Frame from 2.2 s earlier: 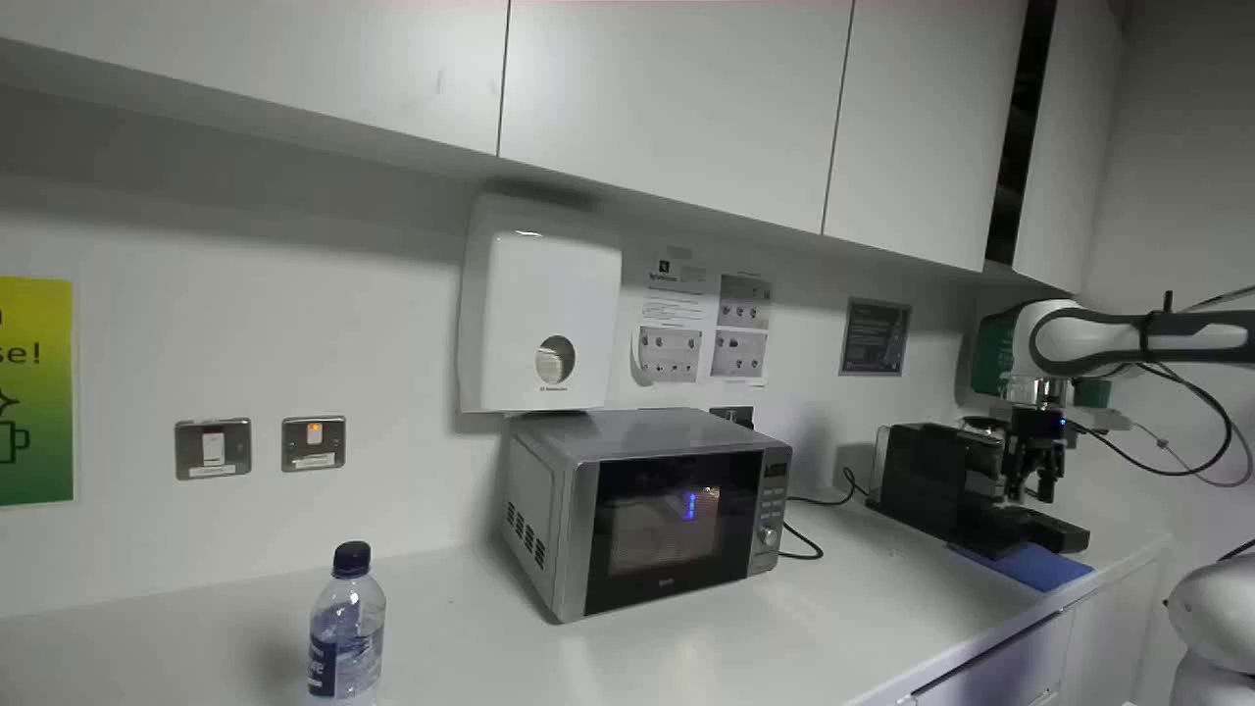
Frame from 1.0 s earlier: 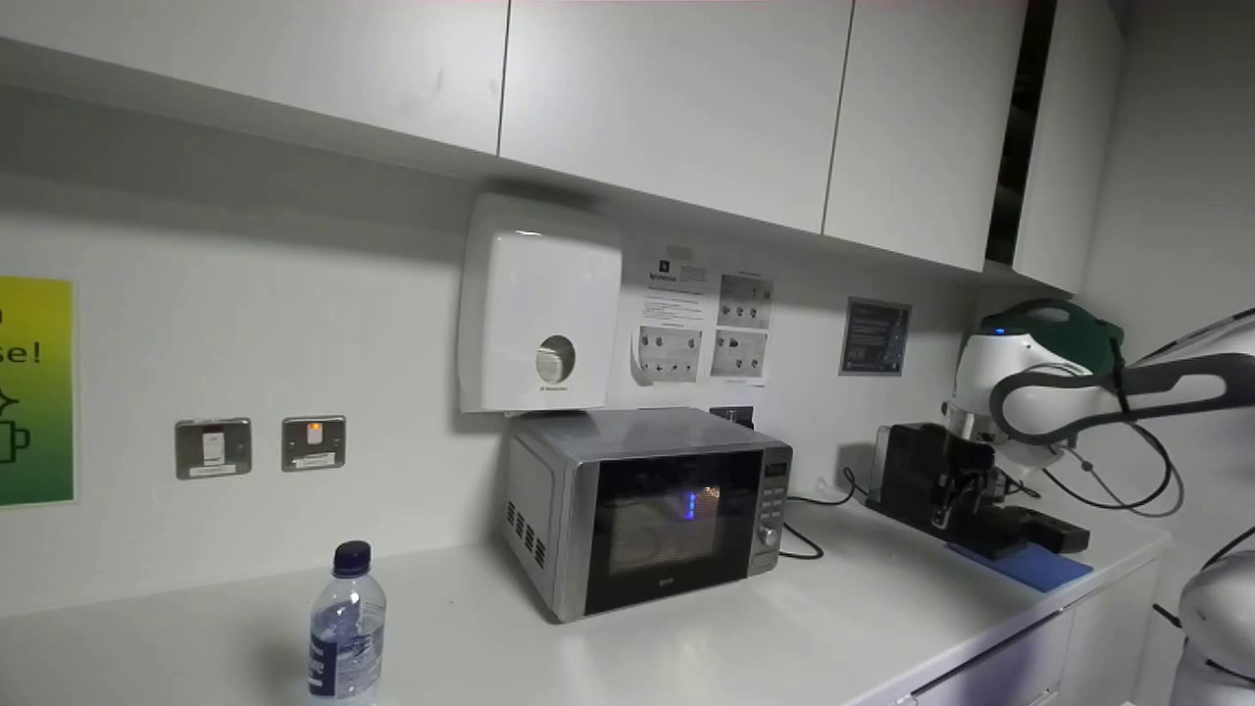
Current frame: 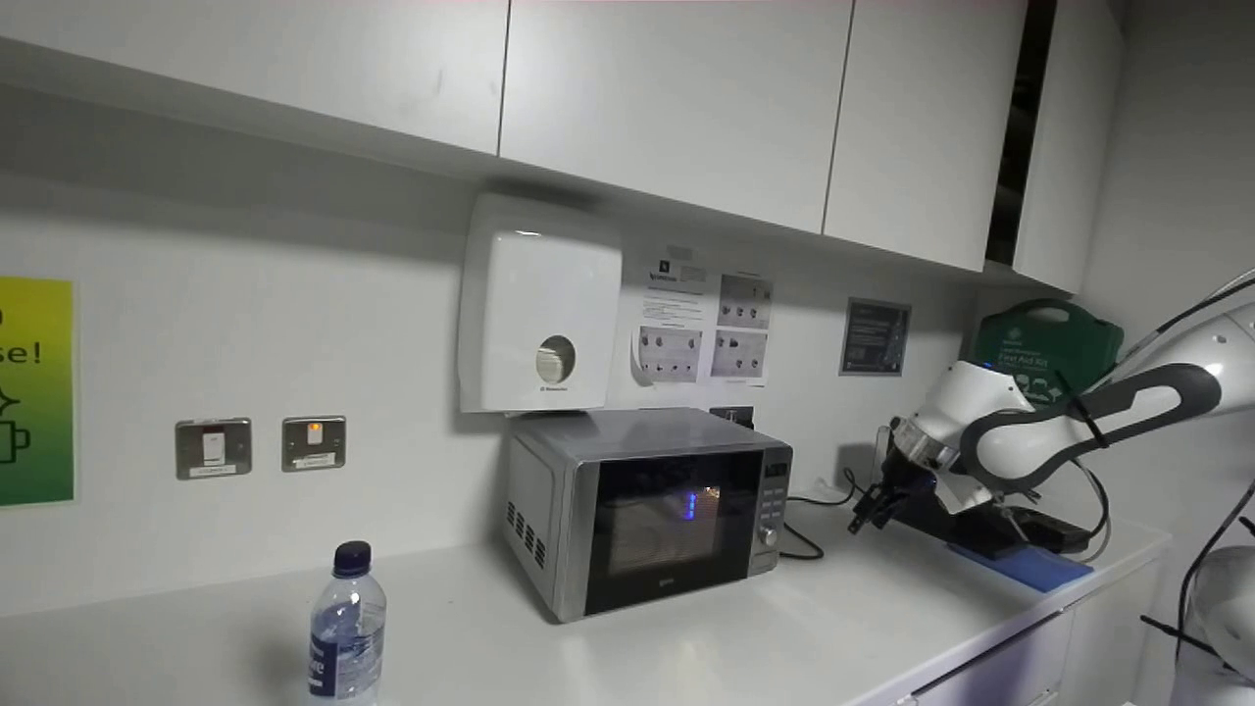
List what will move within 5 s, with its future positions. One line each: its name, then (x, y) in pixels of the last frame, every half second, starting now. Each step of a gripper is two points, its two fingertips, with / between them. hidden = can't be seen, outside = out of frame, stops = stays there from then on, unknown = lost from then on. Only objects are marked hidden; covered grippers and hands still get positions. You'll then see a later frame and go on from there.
gripper: (874, 523)/(852, 532) (851, 560)/(839, 570) (840, 573)/(839, 576) (823, 554)/(823, 554) (810, 546)/(810, 546) (806, 550)/(801, 557) (806, 549)/(801, 557) (814, 544)/(798, 563) (820, 542)/(790, 561) (801, 550)/(781, 558) (780, 552)/(779, 552)

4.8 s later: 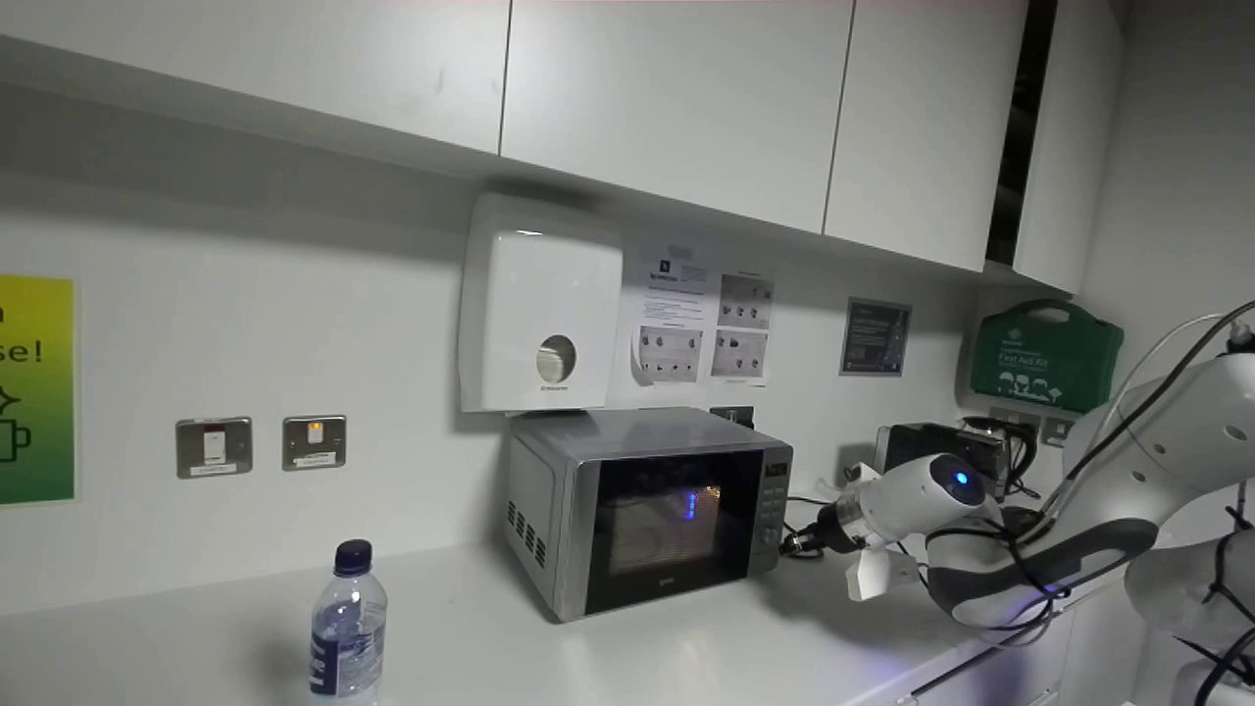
gripper: (787, 549)/(779, 551) (776, 557)/(776, 557) (765, 565)/(764, 565) (761, 571)/(760, 572) (761, 569)/(761, 569) stops

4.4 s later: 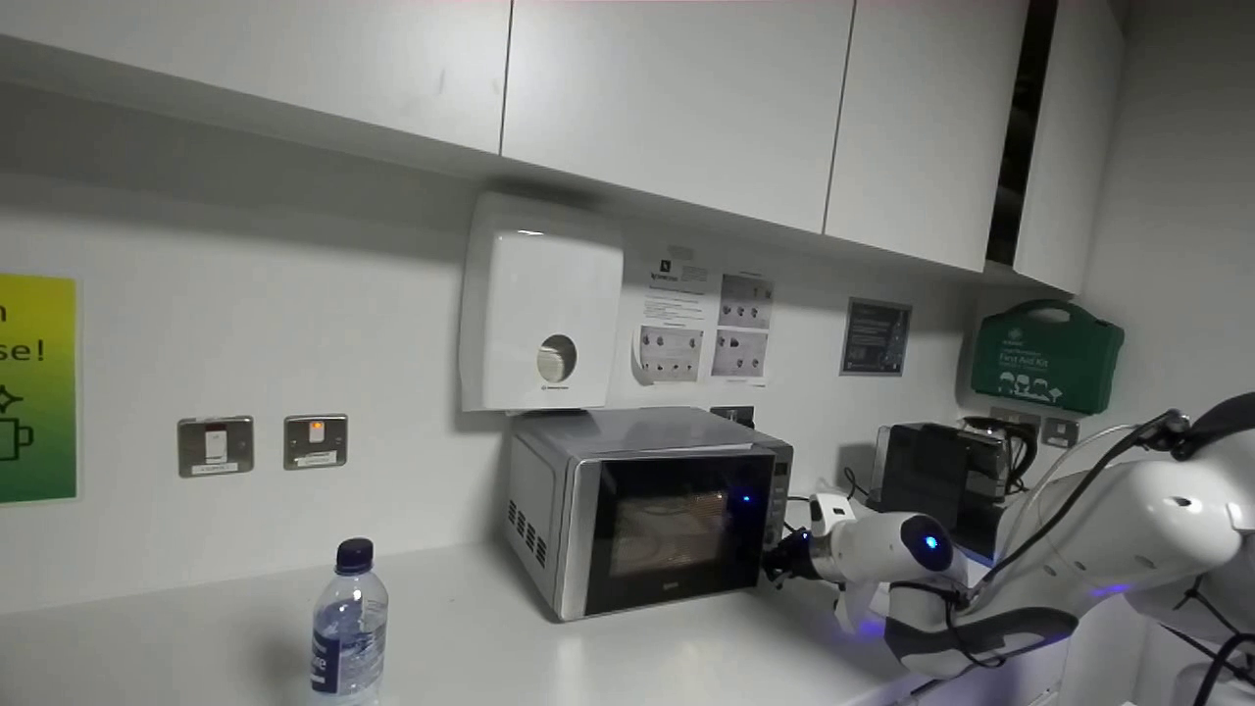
gripper: (758, 560)/(758, 561) (760, 560)/(760, 560) (766, 552)/(765, 553) (774, 553)/(774, 553) (788, 573)/(788, 573) (802, 565)/(802, 565) (819, 540)/(819, 541) (822, 528)/(822, 528) (823, 518)/(823, 518) (832, 496)/(832, 496) (833, 472)/(832, 472)

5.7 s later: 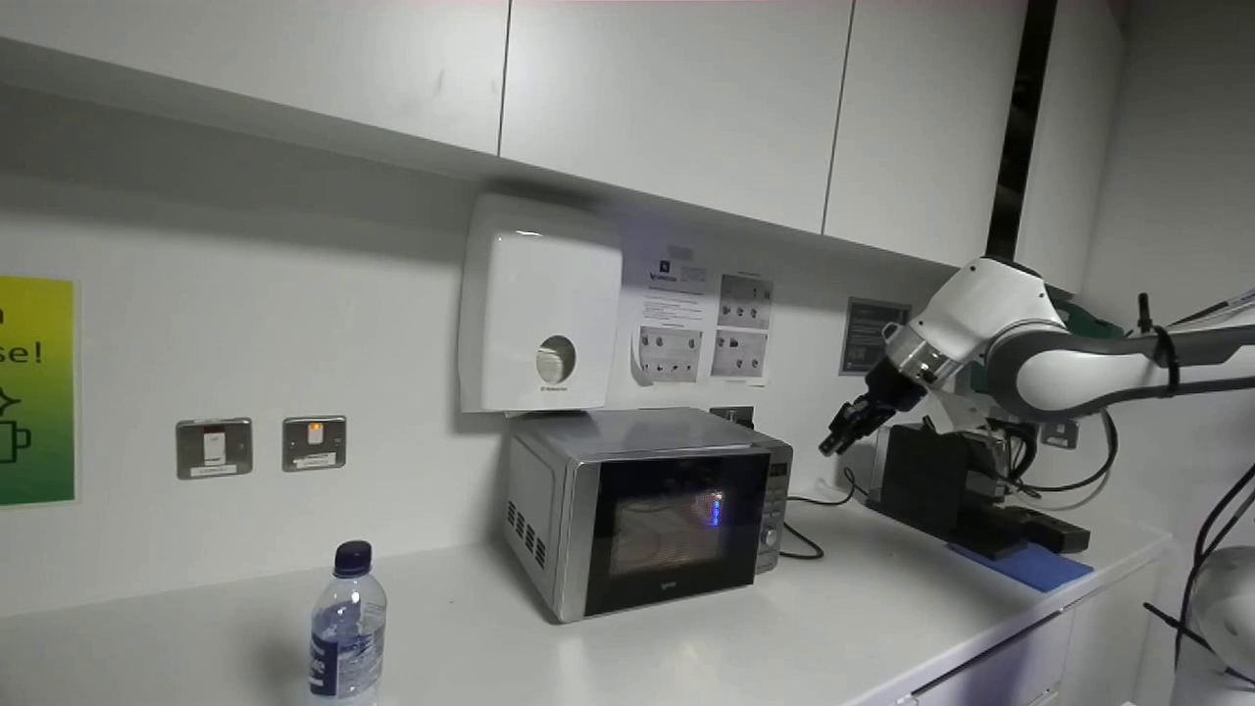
gripper: (834, 448)/(822, 451) (844, 441)/(818, 446) (837, 439)/(811, 443) (837, 438)/(811, 443) (837, 439)/(811, 444) (830, 436)/(813, 445) (821, 433)/(815, 445) (831, 431)/(837, 445) (817, 427)/(831, 444) (795, 432)/(815, 451) (780, 434)/(808, 455)

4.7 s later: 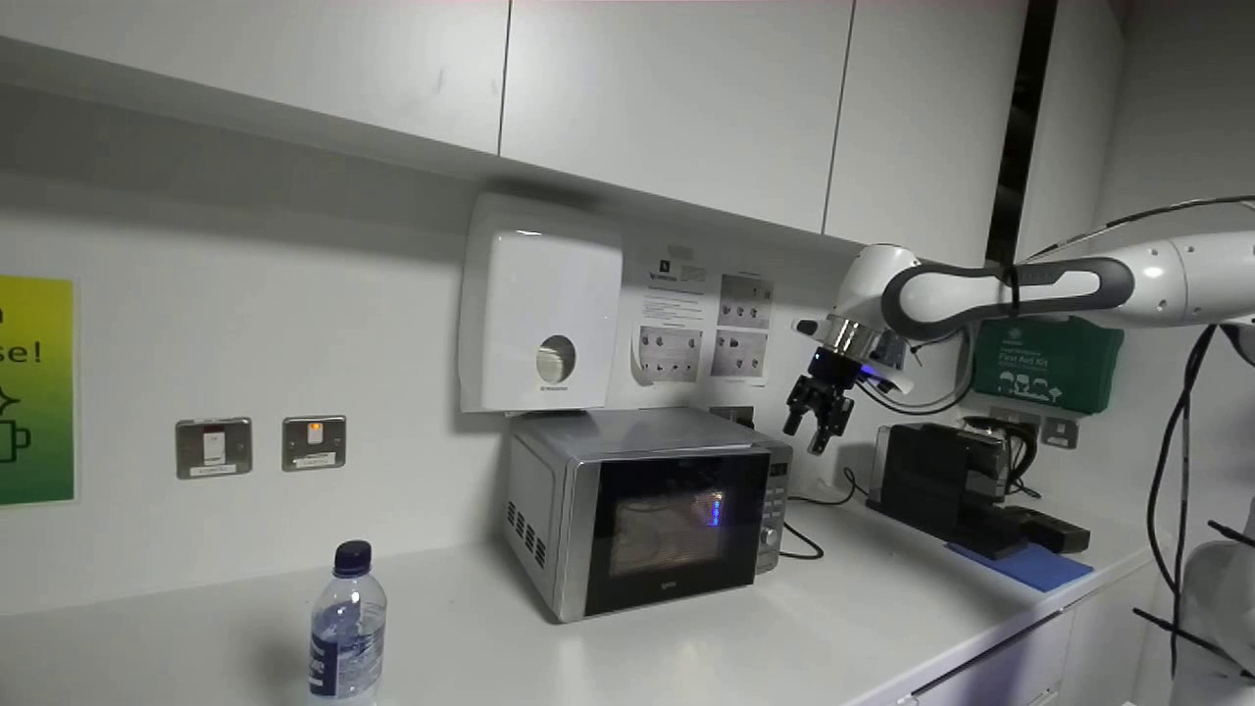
gripper: (788, 434)/(811, 454) (772, 436)/(802, 457) (765, 443)/(798, 465) (764, 444)/(799, 467) (763, 446)/(800, 469) (758, 447)/(797, 470) (750, 447)/(789, 470) (748, 452)/(786, 475) (745, 453)/(783, 476) stops

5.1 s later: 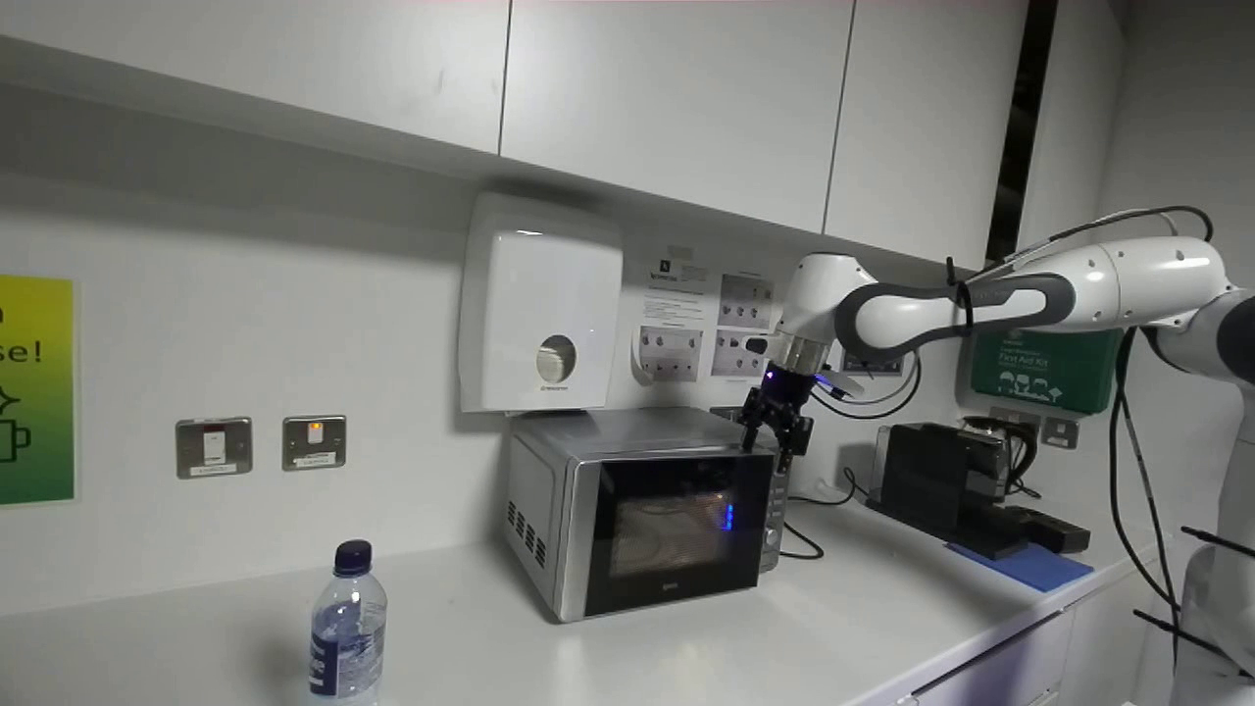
gripper: (746, 449)/(775, 474) (748, 449)/(773, 473) (749, 450)/(769, 474) (749, 452)/(766, 475) (749, 453)/(763, 476) (748, 453)/(759, 475) (737, 454)/(744, 474) stops

